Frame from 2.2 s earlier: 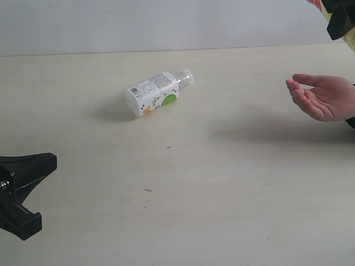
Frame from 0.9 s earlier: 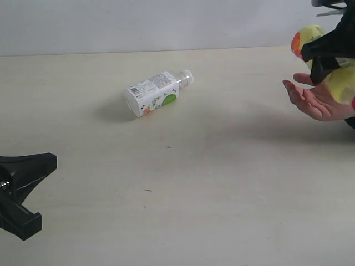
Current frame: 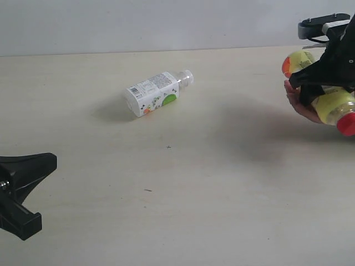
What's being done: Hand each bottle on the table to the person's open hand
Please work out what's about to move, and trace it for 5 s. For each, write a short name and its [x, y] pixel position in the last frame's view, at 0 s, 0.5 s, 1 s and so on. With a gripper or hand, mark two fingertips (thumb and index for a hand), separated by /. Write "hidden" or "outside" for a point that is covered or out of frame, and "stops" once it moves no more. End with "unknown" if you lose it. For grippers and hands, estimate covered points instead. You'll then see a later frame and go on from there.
person's hand: [296, 78]/[285, 81] [333, 81]/[289, 80] [335, 80]/[291, 80] [336, 79]/[292, 79] outside outside [289, 70]/[279, 74] [297, 53]/[293, 55] [298, 52]/[296, 54] [299, 50]/[298, 52] [300, 49]/[300, 52]
robot's left gripper: [59, 163]/[59, 163] [59, 163]/[59, 163] [59, 163]/[59, 163] [59, 163]/[59, 163] [59, 163]/[59, 163] [59, 163]/[59, 163] [60, 158]/[60, 158] [61, 120]/[61, 120] outside [101, 51]/[102, 52] [144, 49]/[158, 59]
robot's right gripper: [293, 112]/[326, 107] [292, 105]/[337, 98] [265, 64]/[305, 67] [234, 39]/[246, 37] [271, 33]/[272, 33] [327, 34]/[327, 34] [336, 26]/[336, 26] stops

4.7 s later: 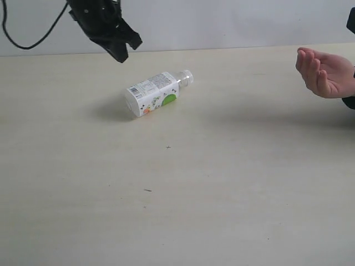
clear bottle with white label: [156, 93] [156, 93] [156, 93] [156, 93] [153, 90] [154, 79] [181, 80] [206, 63] [248, 58] [274, 55] [302, 58]
person's hand: [300, 49]/[299, 52] [301, 50]/[301, 53] [299, 53]/[299, 58] [301, 52]/[303, 56] [301, 52]/[305, 55] [301, 51]/[305, 54] [300, 54]/[298, 60] [297, 60]/[291, 66] [294, 65]/[286, 71] [295, 64]/[285, 72] [300, 64]/[286, 74]
robot's left gripper: [127, 61]/[127, 61] [145, 56]/[169, 75] [147, 77]/[170, 96] [149, 89]/[168, 105] [147, 93]/[164, 106] [147, 79]/[170, 89] [172, 81]/[198, 87] [196, 65]/[226, 68] [240, 64]/[275, 61] [262, 61]/[300, 55] [301, 70]/[340, 55]
robot's right gripper: [336, 26]/[336, 26] [336, 26]/[336, 26] [337, 26]/[338, 26] [338, 26]/[338, 26] [338, 26]/[338, 26] [338, 26]/[338, 26] [338, 26]/[338, 26] [338, 26]/[338, 26] [338, 26]/[338, 26] outside outside

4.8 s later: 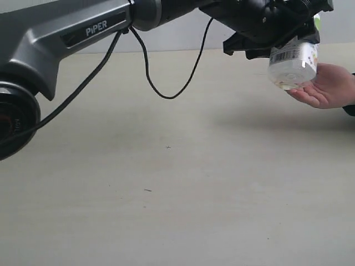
clear bottle with white label: [296, 52] [311, 67] [315, 75] [313, 77] [319, 78] hidden hidden hidden hidden hidden hidden
person's hand: [296, 64]/[285, 73] [306, 64]/[287, 76] [312, 64]/[288, 78] [318, 65]/[286, 80] [327, 66]/[286, 82] outside outside outside outside outside outside
robot's left gripper: [288, 55]/[328, 42] [318, 83]/[354, 63] [318, 94]/[349, 70] [316, 91]/[347, 65] [312, 93]/[353, 60] [313, 68]/outside [324, 49]/[324, 49] [229, 91]/[229, 91] [138, 108]/[138, 109] [114, 78]/[114, 78] outside

